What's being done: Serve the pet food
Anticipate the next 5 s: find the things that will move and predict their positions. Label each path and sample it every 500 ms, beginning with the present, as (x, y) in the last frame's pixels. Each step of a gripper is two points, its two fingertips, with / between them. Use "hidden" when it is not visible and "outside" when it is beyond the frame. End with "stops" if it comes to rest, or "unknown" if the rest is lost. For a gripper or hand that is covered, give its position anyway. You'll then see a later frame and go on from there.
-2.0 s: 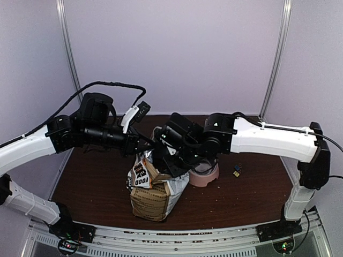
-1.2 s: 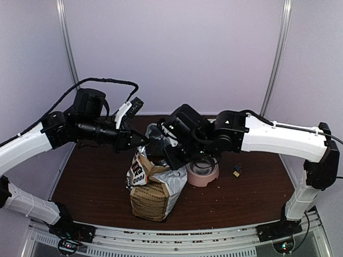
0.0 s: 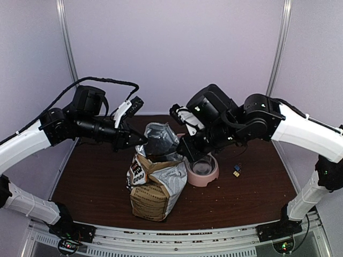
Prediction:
metal scoop: (167, 157) (169, 157) (168, 157) (167, 155) (166, 152) (166, 156) (165, 166) hidden hidden hidden (158, 159)
robot's left gripper: (147, 140)/(147, 140) (145, 139)/(145, 139) (144, 139)/(144, 139) (143, 139)/(143, 139) (139, 138)/(139, 139) (138, 139)/(139, 139) (150, 145)/(150, 145) (153, 147)/(153, 147) (153, 148)/(153, 148) (152, 145)/(152, 145) (150, 143)/(150, 143)
robot's right gripper: (179, 149)/(181, 148) (181, 155)/(182, 154) (186, 156)/(187, 155) (184, 158)/(185, 157) (185, 158)/(187, 157) (183, 155)/(184, 154) (176, 163)/(177, 162) (171, 175)/(172, 174) (167, 173)/(169, 172) (168, 170)/(169, 169) (166, 171)/(167, 170)

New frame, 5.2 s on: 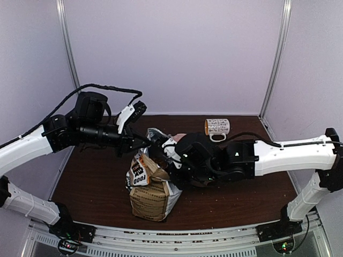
metal scoop: (158, 159) (158, 156) (157, 155) (160, 147) (162, 147) (169, 141) (179, 130) (189, 119) (205, 133) (209, 153) (209, 162)
robot's left gripper: (149, 142)/(149, 142) (149, 142)/(149, 142) (143, 140)/(143, 141) (142, 140)/(142, 140) (141, 139)/(141, 139) (138, 137)/(138, 137) stops
robot's right gripper: (167, 169)/(168, 168) (169, 163)/(170, 162) (172, 162)/(173, 160) (177, 154)/(178, 152) (180, 156)/(181, 155) (185, 152)/(186, 150) (185, 153)/(186, 151) (202, 128)/(203, 127) (218, 147)/(220, 146) (220, 161)/(221, 161) (219, 169)/(220, 168)

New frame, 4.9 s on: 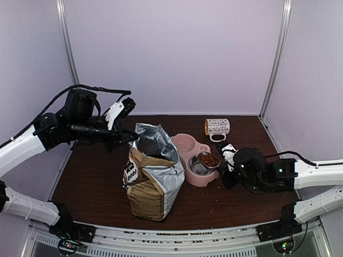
metal scoop: (208, 161) (210, 165) (211, 167) (211, 168) (212, 168) (212, 167) (213, 167) (214, 163) (213, 150) (203, 145) (185, 157)
robot's right gripper: (218, 168)/(219, 167) (219, 171)/(220, 171) (220, 171)/(221, 170) (221, 170)/(222, 169) (221, 168)/(222, 168) (221, 166)/(222, 165) (222, 166)/(223, 165) (223, 163)/(224, 162) (227, 147)/(228, 146) (220, 143)/(221, 142) (202, 139)/(203, 137)

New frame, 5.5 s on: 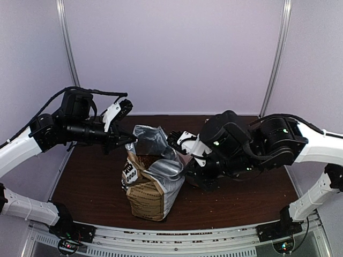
brown and silver pet food bag: (152, 174) (153, 176) (153, 177) (154, 178) (155, 180) stops
metal scoop: (166, 169) (163, 169) (159, 165) (156, 164) (155, 166) (155, 168) hidden hidden (154, 169) (154, 168) (154, 163)
robot's left gripper: (136, 139)/(136, 139) (141, 142)/(141, 142) (142, 143)/(142, 143) (142, 144)/(142, 144) (143, 146)/(143, 146) stops
robot's right gripper: (183, 174)/(184, 172) (178, 174)/(180, 172) (169, 162)/(170, 161) (169, 167)/(171, 166) (161, 164)/(163, 163) (163, 172)/(164, 171) (163, 169)/(164, 168) (163, 165)/(164, 165) (161, 172)/(162, 171) (164, 167)/(165, 167) (165, 162)/(167, 162)

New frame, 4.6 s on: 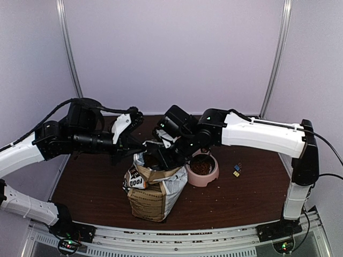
brown and silver pet food bag: (155, 182) (156, 179) (156, 178) (156, 175) (156, 172) (156, 172) (156, 172) (154, 170) (151, 169) stops
metal scoop: (154, 167) (154, 162) (154, 157) (154, 152) (162, 156) (164, 155) (163, 147) (169, 136) (184, 127) (196, 133) (204, 148)
robot's left gripper: (146, 148)/(146, 149) (146, 146)/(146, 146) (144, 143)/(144, 143) (142, 140)/(142, 140) (140, 139)/(140, 139) (139, 139)/(139, 139) (138, 138)/(138, 138) (134, 134)/(134, 134) (124, 130)/(124, 130) (123, 130)/(123, 130) (127, 131)/(127, 131)
robot's right gripper: (164, 166)/(165, 165) (166, 161)/(167, 161) (167, 158)/(168, 158) (167, 153)/(168, 152) (179, 160)/(180, 158) (181, 161)/(182, 160) (179, 158)/(181, 156) (185, 149)/(186, 148) (202, 136)/(203, 134) (224, 137)/(225, 136) (222, 164)/(223, 163)

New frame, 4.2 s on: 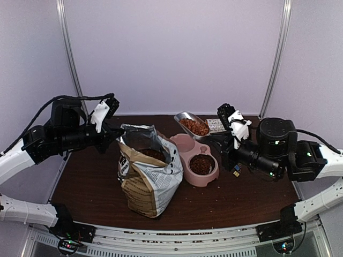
metal scoop: (192, 125) (200, 140) (207, 154) (214, 167) (214, 167) (215, 167) (215, 167) (215, 167) (213, 153) (195, 143) (171, 152)
robot's left gripper: (122, 130)/(123, 130) (124, 131)/(125, 131) (127, 131)/(127, 131) (126, 131)/(126, 131) (126, 131)/(126, 131) (126, 131)/(126, 131) (126, 131)/(126, 131) (126, 131)/(126, 131) (126, 131)/(126, 131) (128, 133)/(128, 133) (135, 135)/(135, 135)
robot's right gripper: (209, 137)/(210, 136) (223, 151)/(224, 150) (223, 167)/(224, 166) (223, 170)/(224, 169) (223, 167)/(224, 166) (224, 167)/(225, 166) (224, 165)/(225, 164) (223, 164)/(224, 163) (224, 156)/(225, 155) (216, 146)/(217, 145) (189, 150)/(190, 148)

